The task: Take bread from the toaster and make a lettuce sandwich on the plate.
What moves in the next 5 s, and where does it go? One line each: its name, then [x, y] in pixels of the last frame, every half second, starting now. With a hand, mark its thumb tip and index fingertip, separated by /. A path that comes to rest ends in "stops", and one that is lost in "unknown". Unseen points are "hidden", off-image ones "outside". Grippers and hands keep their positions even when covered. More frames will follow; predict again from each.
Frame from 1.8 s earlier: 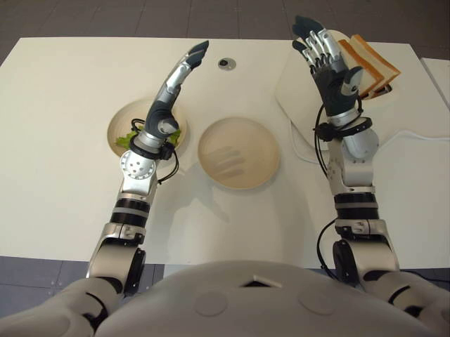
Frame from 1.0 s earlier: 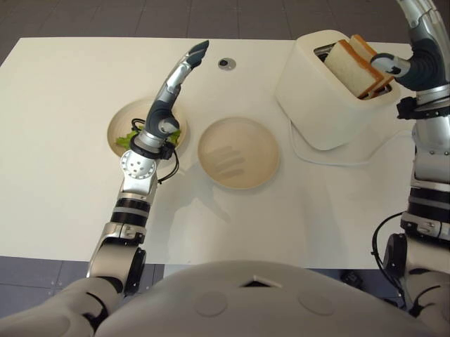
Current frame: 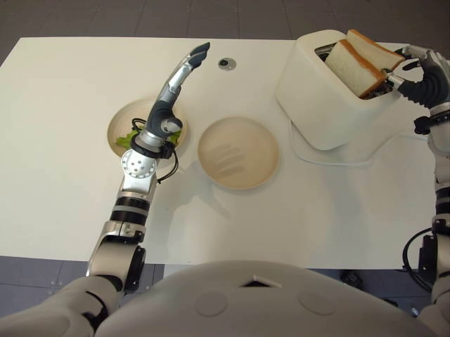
white bread slice: [368, 60] [367, 60] [366, 60] [370, 55] [386, 34] [381, 34] [291, 117] [241, 156] [254, 128] [250, 155] [246, 166]
green lettuce leaf: [151, 133] [151, 133] [151, 133] [151, 133] [151, 133] [151, 133] [152, 133] [153, 132] [155, 129] [161, 128] [199, 133]
beige round plate: [238, 153] [238, 153] [238, 153] [238, 153] [238, 153] [240, 153] [245, 151] [250, 147] [252, 143] [248, 162] [246, 167]
left: [179, 127]/[210, 43] [170, 122]/[196, 38] [163, 119]/[185, 35] [164, 119]/[186, 35] [166, 119]/[187, 36] [167, 122]/[183, 45] [157, 134]/[156, 88] [148, 140]/[141, 115] [148, 138]/[146, 117] [152, 127]/[153, 112] [188, 131]/[193, 116]
right: [383, 72]/[395, 52] [402, 40]/[419, 29] [410, 23]/[429, 15] [389, 53]/[399, 29] [419, 32]/[420, 15] [419, 30]/[414, 18] [299, 103]/[297, 91] [233, 136]/[234, 123] [248, 109]/[251, 96] [241, 136]/[243, 124] [256, 110]/[247, 78]

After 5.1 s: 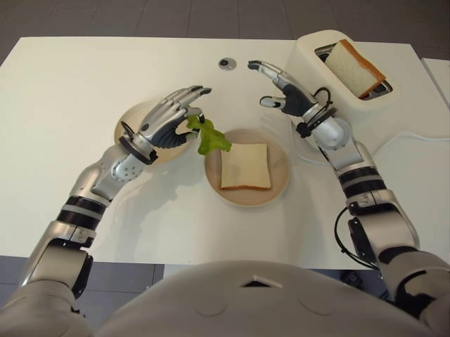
white bread slice: [354, 69] [354, 69] [354, 69] [354, 69] [354, 69] [354, 65] [353, 44] [353, 22] [316, 71] [279, 120] [248, 158]
green lettuce leaf: [208, 135] [228, 141] [247, 148] [251, 153] [243, 157] [243, 157] [243, 157] [243, 157] [242, 161] [240, 165] [239, 168]
left: [197, 133]/[202, 117] [218, 139]/[223, 122] [239, 145]/[244, 127] [250, 161]/[260, 121] [232, 170]/[247, 121] [224, 157]/[238, 103] [221, 154]/[234, 101] [218, 150]/[230, 98] [218, 169]/[236, 122] [217, 188]/[243, 145] [217, 203]/[248, 163]
right: [261, 102]/[248, 65] [267, 95]/[254, 55] [273, 88]/[261, 46] [277, 84]/[265, 40] [294, 79]/[285, 36] [359, 54]/[369, 21] [375, 28]/[383, 11] [391, 2]/[397, 0] [343, 53]/[348, 47] [295, 103]/[299, 94] [264, 134]/[264, 120]

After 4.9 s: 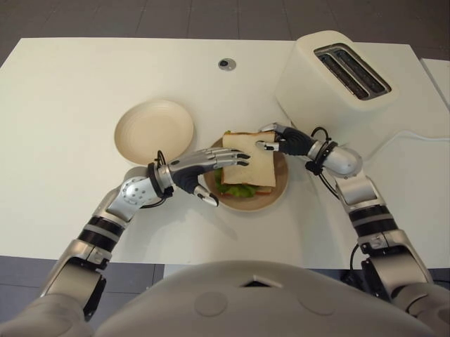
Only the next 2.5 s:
white bread slice: [245, 171] [244, 169] [242, 168] [239, 156] [236, 129] [236, 118]
white bread slice: [249, 159] [246, 156] [244, 155] [243, 145] [240, 118] [240, 107]
green lettuce leaf: [239, 168] [238, 167] [236, 165] [232, 154] [230, 126] [229, 115]
beige round plate: [245, 172] [244, 170] [242, 168] [239, 156] [237, 127] [236, 115]
white toaster: [335, 89] [342, 87] stops
left: [217, 204]/[248, 164] [218, 199]/[246, 161] [217, 216]/[232, 197] [216, 217]/[220, 216] [217, 167]/[230, 131] [200, 132]/[220, 59]
right: [257, 144]/[259, 131] [294, 94]/[285, 76] [292, 151]/[282, 141] [269, 216]/[262, 216] [259, 151]/[254, 145] [314, 97]/[282, 47]

